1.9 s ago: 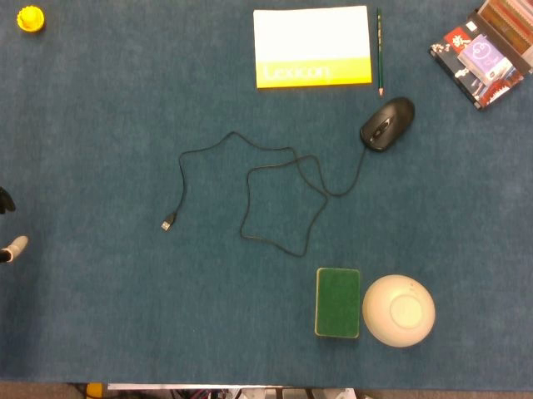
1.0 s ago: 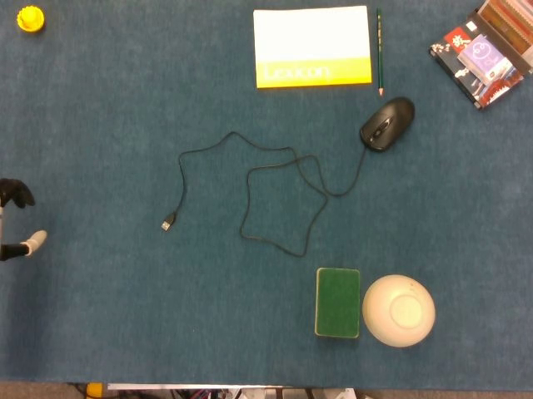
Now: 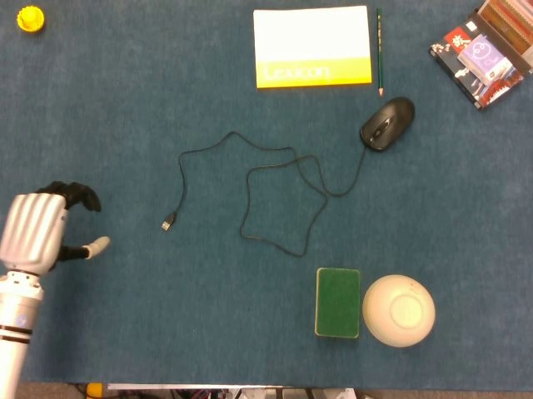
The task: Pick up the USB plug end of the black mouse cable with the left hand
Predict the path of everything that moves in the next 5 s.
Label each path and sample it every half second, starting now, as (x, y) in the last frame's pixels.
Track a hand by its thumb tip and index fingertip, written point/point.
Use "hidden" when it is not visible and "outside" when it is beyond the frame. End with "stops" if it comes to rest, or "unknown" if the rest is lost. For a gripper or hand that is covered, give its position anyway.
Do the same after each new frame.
USB plug of black mouse cable: (169, 221) (169, 221) (169, 221) (169, 221) (169, 221) (168, 221) (161, 214) (147, 202) (142, 197) stops
five-fingered robot hand: (107, 239)/(99, 210) (144, 236)/(138, 208) (152, 224)/(149, 197) (164, 224)/(163, 199) (173, 227)/(173, 202) (176, 228)/(174, 203) (167, 220)/(164, 195) (147, 203)/(144, 177) (141, 197)/(139, 172) (151, 204)/(147, 179) (148, 204)/(144, 180)

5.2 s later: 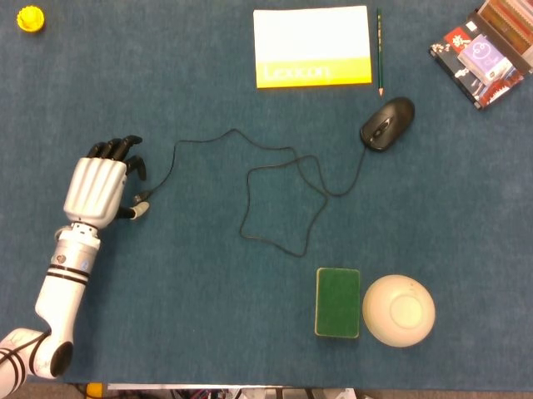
USB plug of black mouse cable: (142, 197) (135, 191) (130, 180) (130, 180) (130, 180) (129, 179) (127, 176) (127, 176) (126, 175) (130, 172) (157, 163)
five-fingered robot hand: (147, 204)/(143, 180) (139, 198)/(132, 173) (121, 183)/(117, 159) (137, 197)/(133, 173) (138, 194)/(134, 172) (134, 186)/(129, 170) (126, 182)/(123, 173) (126, 181)/(122, 173) (126, 181)/(121, 173) (130, 177)/(124, 169) (155, 168)/(149, 159)

